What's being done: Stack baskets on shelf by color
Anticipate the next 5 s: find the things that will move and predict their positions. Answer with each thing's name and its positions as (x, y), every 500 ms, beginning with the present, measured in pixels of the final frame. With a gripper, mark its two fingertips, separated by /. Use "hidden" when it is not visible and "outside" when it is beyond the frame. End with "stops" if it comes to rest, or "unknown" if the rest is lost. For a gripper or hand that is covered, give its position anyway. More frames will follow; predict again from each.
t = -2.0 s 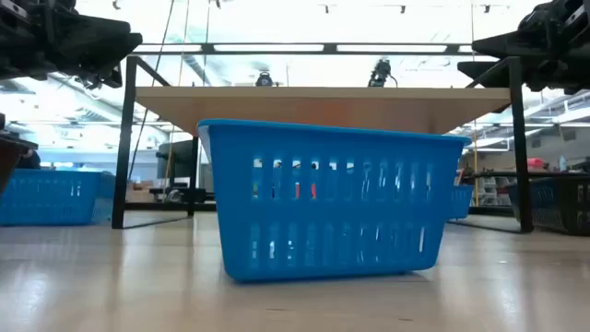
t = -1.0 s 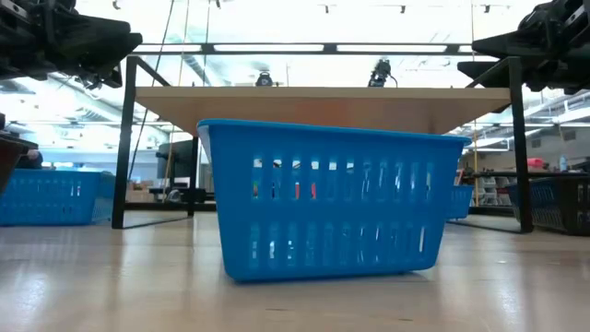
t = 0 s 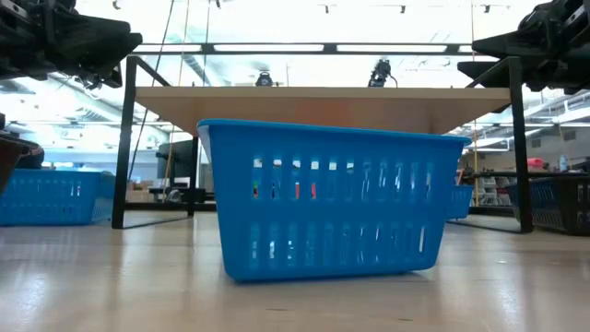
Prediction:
robot's left gripper: (140, 39)/(127, 29) (140, 39)/(127, 29) (140, 39)/(127, 29) (140, 39)/(127, 29) (140, 39)/(127, 29) (140, 39)/(127, 29) (139, 36)/(127, 24) (150, 43)/(142, 27) (145, 32)/(136, 14) (92, 105)/(73, 92) (46, 168)/(12, 169)
robot's right gripper: (470, 50)/(457, 67) (470, 50)/(457, 67) (470, 50)/(457, 67) (470, 50)/(457, 67) (470, 50)/(457, 67) (470, 50)/(457, 67) (471, 38)/(457, 57) (475, 19)/(460, 39) outside/(467, 18) outside/(471, 9) outside/(469, 12)

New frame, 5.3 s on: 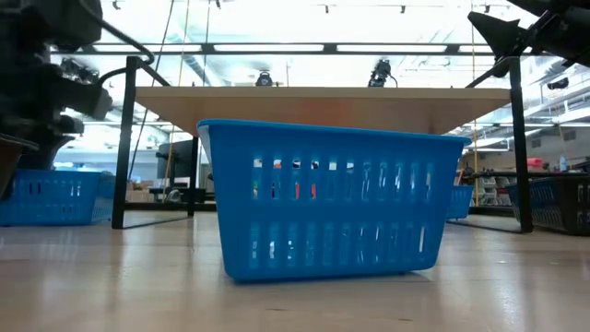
blue plastic basket: (53, 197) (68, 171) (82, 144) (153, 56) (191, 31) (206, 49) (214, 63) (212, 67) stops
robot's left gripper: (34, 195)/(1, 201) (21, 198)/(19, 198) (41, 136)/(41, 136) (113, 17)/(113, 17) (172, 53)/(171, 53) (178, 74)/(178, 74) (186, 44)/(182, 38) (186, 46)/(180, 38) outside outside outside

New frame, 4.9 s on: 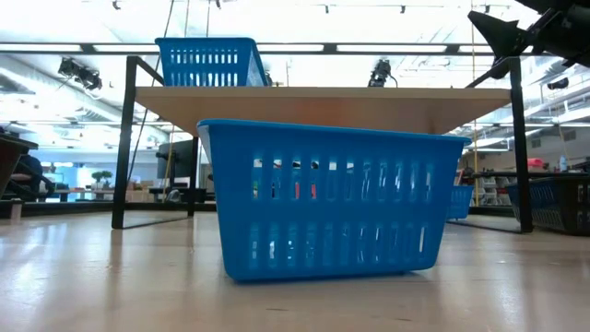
black plastic basket: (7, 166) (7, 166) (7, 166) (7, 166) (7, 166) (20, 174) (41, 187) (174, 96) (321, 4) (339, 8) (309, 28)
robot's left gripper: outside outside outside outside outside outside outside outside outside outside (292, 14)/(292, 14)
robot's right gripper: outside/(469, 12) outside/(471, 4) outside outside outside outside outside outside/(476, 1) outside/(476, 2) outside/(475, 4) outside/(474, 7)

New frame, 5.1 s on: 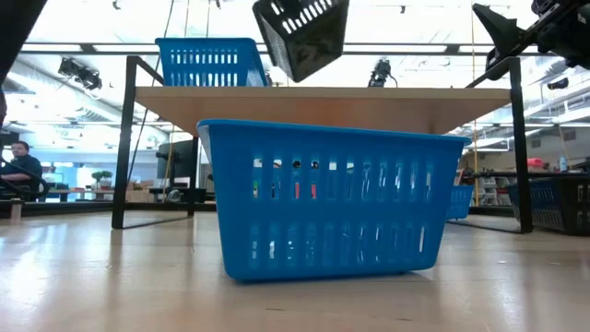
black plastic basket: (302, 32) (302, 42) (303, 42) (313, 46) (315, 49) (321, 67) stops
robot's left gripper: (292, 20)/(292, 20) (295, 36)/(296, 35) (295, 30)/(295, 30) (302, 46)/(302, 46) (306, 46)/(306, 45) (305, 48)/(307, 42) (321, 10)/outside outside outside outside outside
robot's right gripper: outside/(474, 7) outside/(473, 7) outside/(471, 9) outside/(471, 10) outside/(471, 10) outside/(471, 10) outside/(471, 11) outside/(472, 8) outside outside outside

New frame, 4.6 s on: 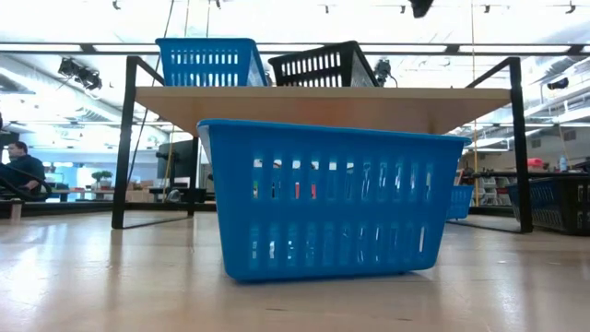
robot's right gripper: outside outside/(313, 9) (292, 60)/(305, 67) (312, 71)/(320, 76) (318, 75)/(319, 77) (320, 74)/(320, 75) (321, 73)/(321, 74) (315, 52)/(315, 54) (345, 36)/(345, 43) outside/(433, 10) outside

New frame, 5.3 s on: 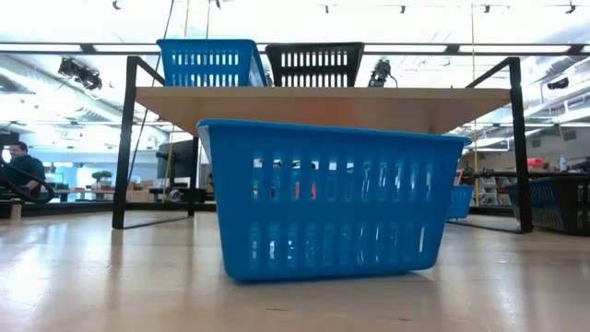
red plastic basket: hidden hidden hidden hidden hidden hidden (510, 8) (438, 24) (447, 45) (434, 58) (429, 62)
robot's right gripper: outside outside outside outside outside outside outside outside (465, 47)/(465, 47) (437, 62)/(436, 62) (433, 64)/(433, 65)

